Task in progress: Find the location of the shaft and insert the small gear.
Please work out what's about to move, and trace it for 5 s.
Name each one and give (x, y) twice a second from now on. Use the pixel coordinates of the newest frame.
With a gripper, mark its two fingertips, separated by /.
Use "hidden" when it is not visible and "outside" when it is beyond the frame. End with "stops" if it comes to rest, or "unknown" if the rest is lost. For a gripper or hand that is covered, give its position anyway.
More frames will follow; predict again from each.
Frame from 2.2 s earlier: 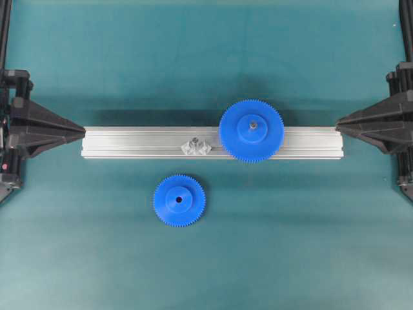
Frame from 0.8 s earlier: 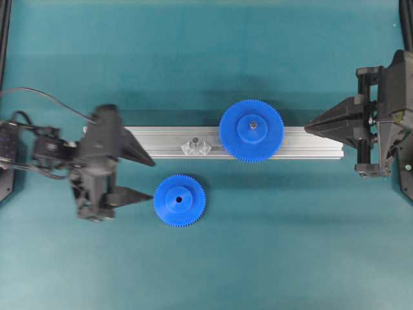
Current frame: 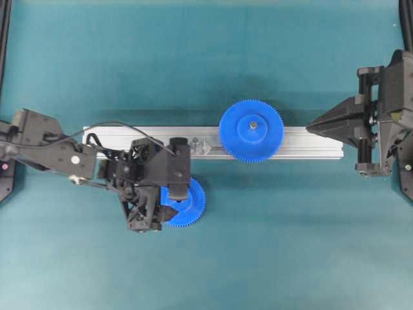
small blue gear: (179, 200) (179, 200) (179, 200) (179, 200) (178, 199) (177, 185) (181, 159) (190, 148) (194, 141) (190, 142) (190, 142)
robot's left gripper: (188, 176)/(186, 218) (192, 179)/(189, 220) (191, 183)/(187, 223) (186, 183)/(183, 221) (192, 188)/(190, 217) (188, 176)/(182, 207) (200, 138)/(194, 170) (212, 124)/(208, 156) (216, 126)/(212, 157) (207, 127)/(203, 157) (209, 125)/(206, 156)
robot's right gripper: (312, 125)/(312, 120) (313, 126)/(313, 121) (314, 127)/(314, 122) (317, 127)/(317, 123) (321, 127)/(321, 122) (323, 127)/(324, 122) (327, 126)/(327, 121) (333, 125)/(333, 120) (336, 125)/(337, 120) stops

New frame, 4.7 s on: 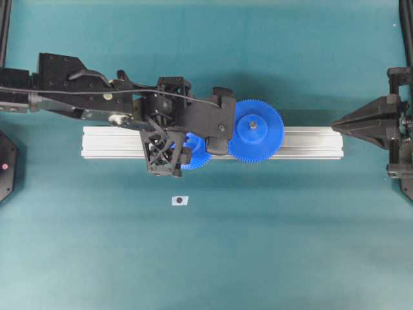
robot's left gripper: (204, 126)/(201, 157) (214, 124)/(210, 155) (214, 123)/(210, 154) (214, 120)/(210, 158) (221, 115)/(217, 154) (210, 94)/(209, 127) (207, 119)/(207, 122) (208, 120)/(208, 123) (210, 123)/(209, 126) (211, 137)/(211, 140) (204, 122)/(203, 126)

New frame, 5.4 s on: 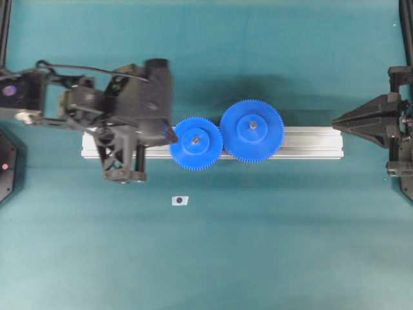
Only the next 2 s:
robot's left gripper: (185, 135)/(185, 138) (154, 131)/(154, 143) (147, 124)/(147, 156) stops

